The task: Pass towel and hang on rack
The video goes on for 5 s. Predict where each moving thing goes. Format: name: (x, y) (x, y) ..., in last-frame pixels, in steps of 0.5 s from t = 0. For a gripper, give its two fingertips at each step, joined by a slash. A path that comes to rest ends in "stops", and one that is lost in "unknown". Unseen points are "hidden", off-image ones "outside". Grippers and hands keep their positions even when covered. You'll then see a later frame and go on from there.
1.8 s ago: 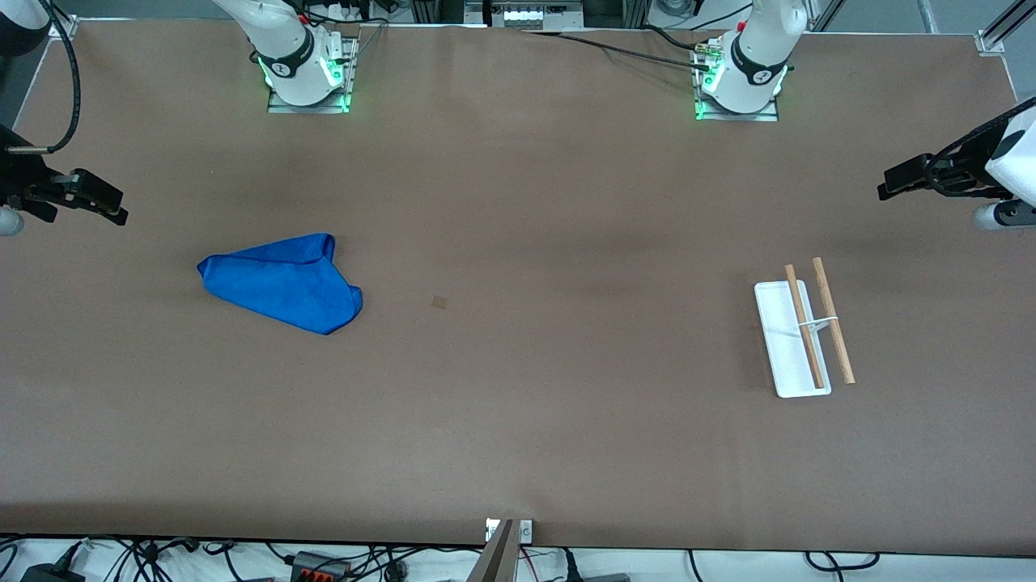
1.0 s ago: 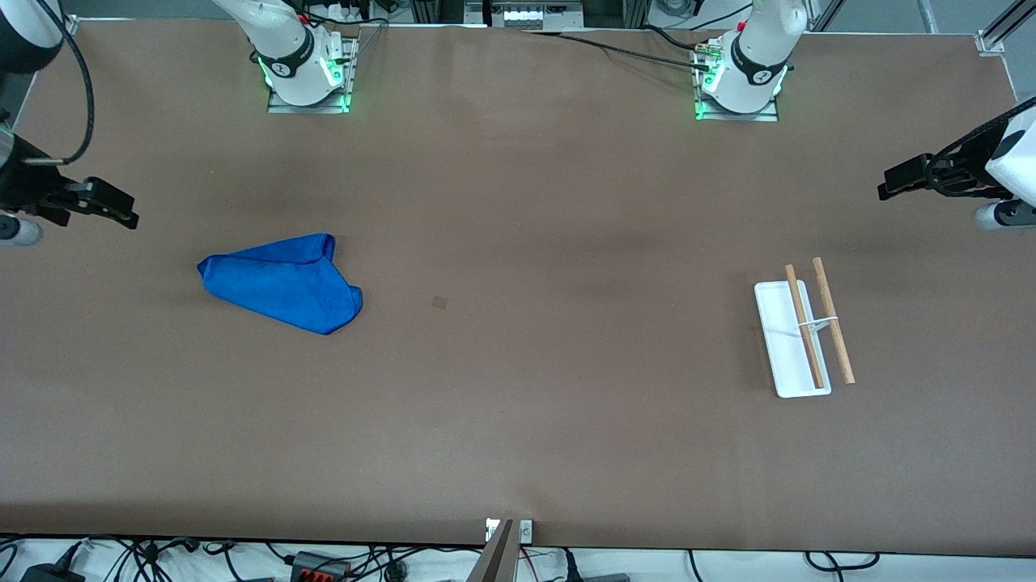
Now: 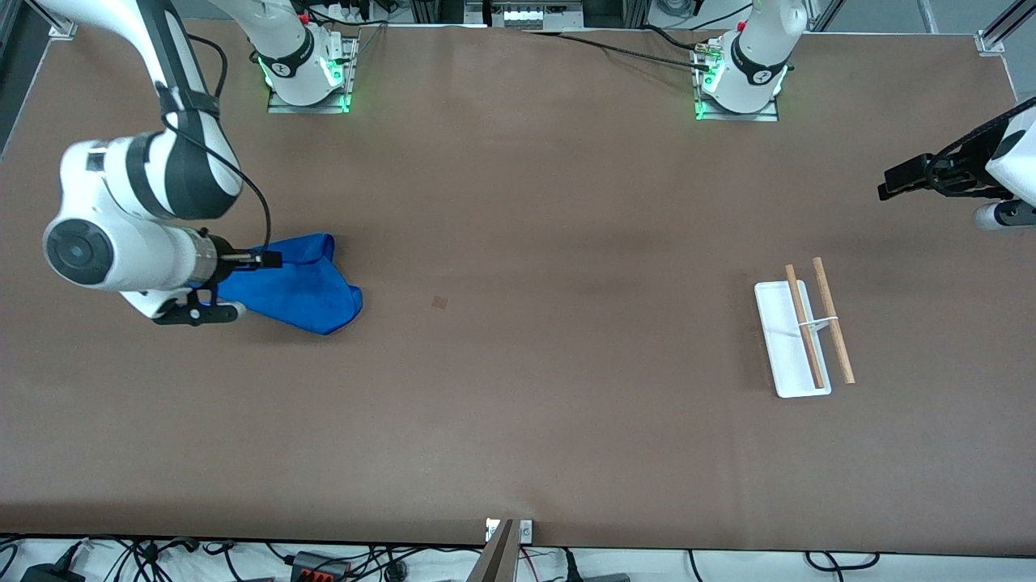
blue towel: (288, 283) (288, 283) (288, 283) (288, 283) (288, 283) (289, 285) (302, 283) (356, 278) (455, 297) (575, 289) (609, 293)
robot's left gripper: (882, 194)/(941, 191) (882, 194)/(941, 191) (882, 194)/(941, 191) (882, 194)/(941, 191) (882, 194)/(941, 191) (882, 194)/(941, 191) (882, 194)/(941, 191) (882, 194)/(941, 191) (882, 194)/(942, 191) (874, 200)/(932, 197) (821, 225)/(866, 231)
robot's right gripper: (222, 263)/(272, 261) (269, 262)/(313, 265) (287, 251)/(327, 261) (300, 243)/(332, 254) (305, 241)/(326, 249) (314, 241)/(322, 244) (314, 248)/(315, 248) (330, 244)/(331, 244) (458, 243)/(460, 243) (567, 249)/(568, 249) (631, 236)/(632, 236)

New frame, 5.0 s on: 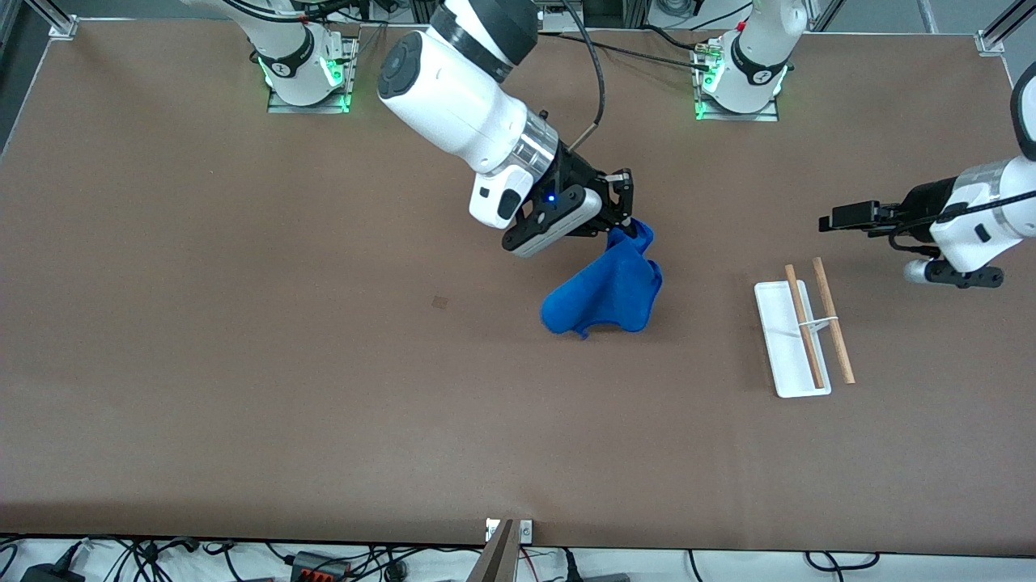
blue towel: (609, 293) (618, 288) (626, 286) (629, 286) (630, 287) (630, 288) (630, 289) (636, 286) (630, 296) (633, 301) (676, 301)
robot's left gripper: (821, 225)/(866, 231) (786, 237)/(825, 266) (763, 252)/(779, 302) (720, 257)/(716, 308) (691, 263)/(686, 311) (647, 271)/(642, 317) (636, 285)/(635, 331) (624, 296)/(623, 343) (611, 309)/(610, 332) (616, 329)/(616, 330) (656, 324)/(656, 325)
robot's right gripper: (631, 236)/(632, 236) (638, 242)/(640, 241) (641, 242)/(642, 242) (647, 245)/(648, 244) (651, 243)/(652, 242) (651, 243)/(652, 243) (651, 244)/(652, 244) (659, 240)/(661, 240) (660, 245)/(661, 245) (660, 245)/(661, 244) (630, 262)/(659, 246)

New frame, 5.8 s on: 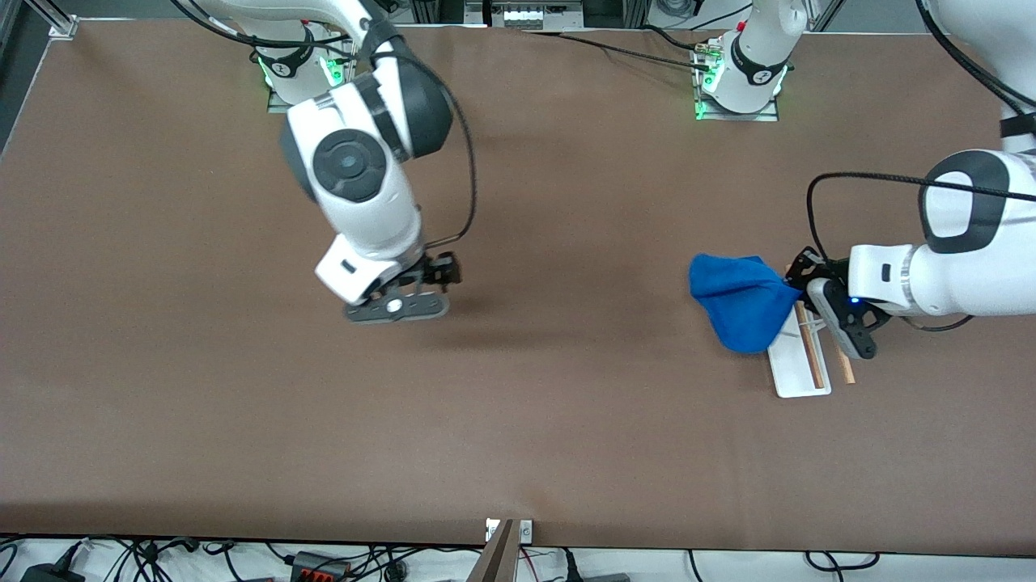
blue towel: (743, 301) (771, 304) (798, 308) (816, 312) stops
robot's left gripper: (774, 288)/(774, 289) (814, 272)/(815, 273) (835, 284)/(836, 284) (855, 306)/(856, 307) (859, 320)/(860, 320) (853, 318)/(860, 323) (851, 310)/(880, 332) (862, 301)/(892, 327) (876, 290)/(904, 317) (915, 261)/(942, 295) (950, 233)/(978, 272)
robot's right gripper: (386, 292)/(441, 288) (278, 315)/(338, 321) (164, 321)/(222, 330) (66, 288)/(127, 293) (32, 256)/(98, 261) (44, 239)/(109, 244) (62, 229)/(124, 234) (60, 228)/(123, 232) (60, 225)/(123, 229) (55, 222)/(119, 226) (65, 218)/(129, 220)

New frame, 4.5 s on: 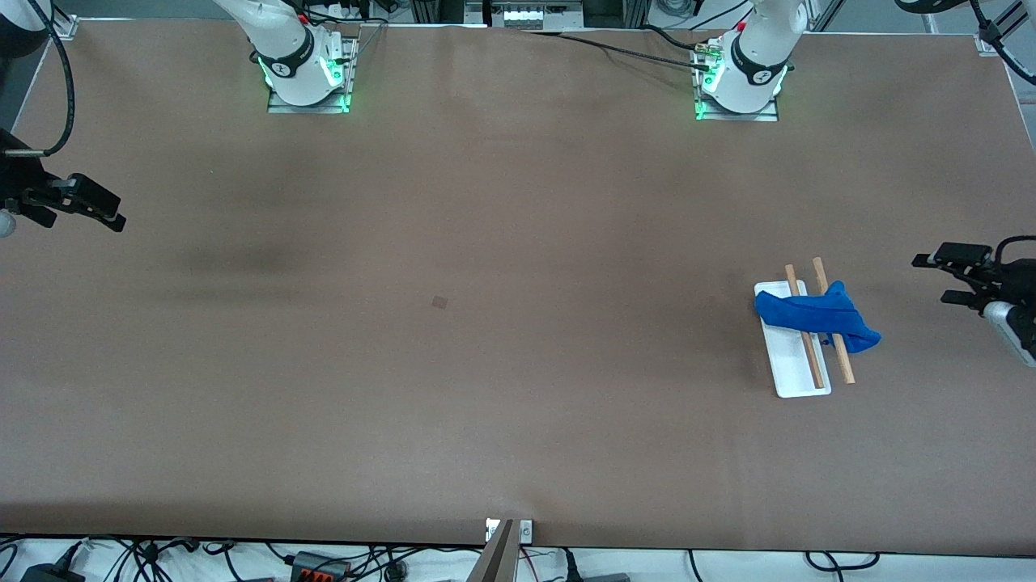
robot's left gripper: (915, 261)/(942, 295) (950, 233)/(978, 272) (938, 229)/(967, 267) (914, 213)/(961, 239) (890, 179)/(949, 187) (916, 177)/(979, 168) (923, 175)/(988, 165) (922, 187)/(987, 176) (917, 185)/(982, 173) (910, 186)/(974, 175) (907, 187)/(971, 175)
robot's right gripper: (55, 222)/(119, 226) (65, 218)/(129, 220) (71, 217)/(135, 219) stops

